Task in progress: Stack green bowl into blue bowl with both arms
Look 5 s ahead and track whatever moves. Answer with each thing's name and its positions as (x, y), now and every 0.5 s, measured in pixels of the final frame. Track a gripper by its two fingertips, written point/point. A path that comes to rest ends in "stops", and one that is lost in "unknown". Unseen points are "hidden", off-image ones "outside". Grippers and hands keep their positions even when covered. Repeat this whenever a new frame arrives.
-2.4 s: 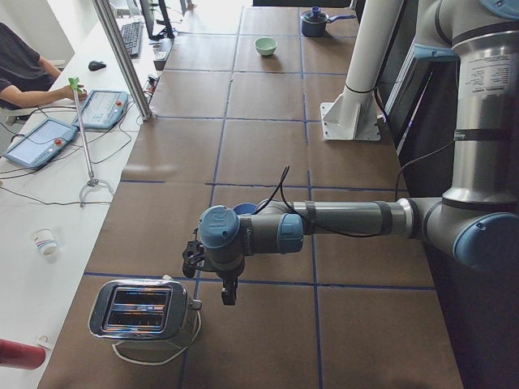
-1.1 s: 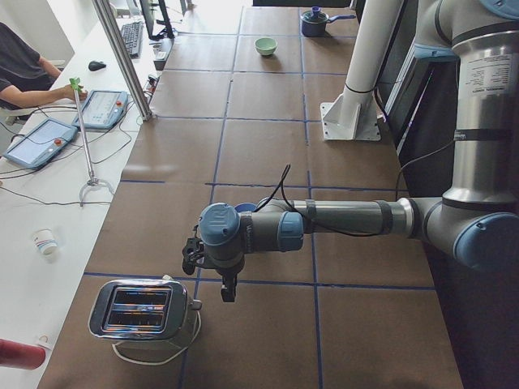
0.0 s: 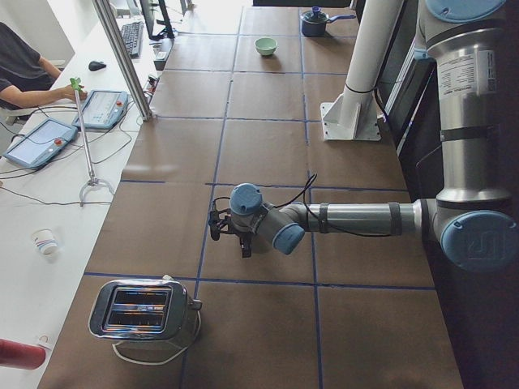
blue bowl: hidden hidden (244, 224) (244, 194) (244, 153) (249, 116) (253, 114) (256, 113) stops
robot's left gripper: (250, 247)/(247, 224) (253, 246)/(252, 225) (254, 241)/(253, 234) (252, 217)/(252, 216) (244, 158)/(243, 157) (259, 124)/(259, 123) (261, 123)/(260, 122) (263, 122)/(262, 122) (265, 125)/(260, 114) (262, 119)/(255, 105) (262, 121)/(256, 106)
robot's right gripper: (260, 2)/outside (260, 2)/outside (259, 1)/outside (259, 1)/outside (257, 1)/outside (258, 2)/outside (258, 2)/outside (257, 1)/outside (257, 3)/outside (258, 13)/(258, 8) (261, 29)/(263, 24)

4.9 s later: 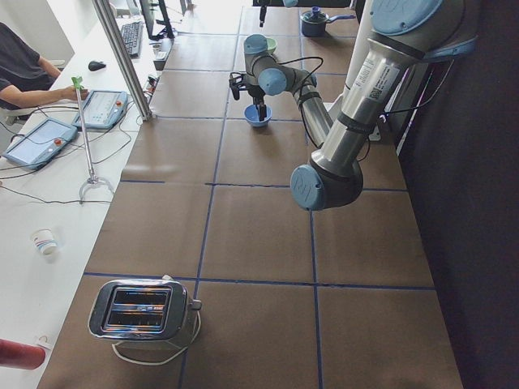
green bowl: (265, 46) (265, 46) (265, 46) (260, 48) (254, 50) (248, 58) (246, 84) (254, 94) (259, 104) (258, 112) (258, 112)
robot's left gripper: (262, 120)/(257, 105) (260, 123)/(255, 107) (260, 124)/(255, 108) (260, 127)/(255, 111) (260, 129)/(255, 113) (259, 136)/(255, 120) (255, 153)/(254, 136) (253, 166)/(253, 150) (242, 186)/(242, 169) (235, 205)/(237, 186) (221, 227)/(227, 206)
robot's right gripper: (261, 26)/(262, 22) (266, 40)/(267, 34) (268, 45)/(269, 40) (267, 44)/(267, 43) (259, 44)/(259, 44) (249, 60)/(249, 61) (251, 85)/(251, 85) (259, 96)/(259, 96) (260, 98)/(260, 98) (255, 95)/(258, 91) (241, 65)/(243, 59)

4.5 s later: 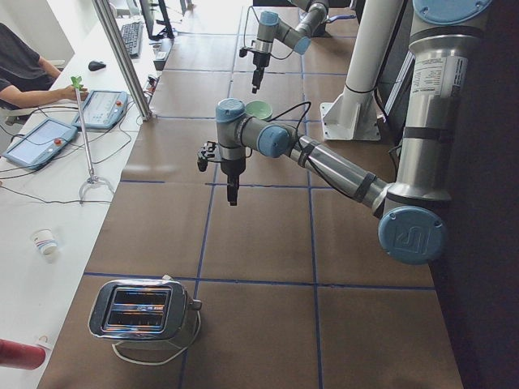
robot's left gripper: (235, 205)/(237, 186) (221, 227)/(227, 206) (219, 267)/(228, 241) (227, 285)/(236, 257) (234, 291)/(240, 262) (237, 295)/(241, 265) stops
robot's right gripper: (255, 95)/(258, 91) (241, 65)/(243, 60) (238, 26)/(236, 20) (245, 6)/outside (251, 5)/outside (253, 1)/outside outside stops

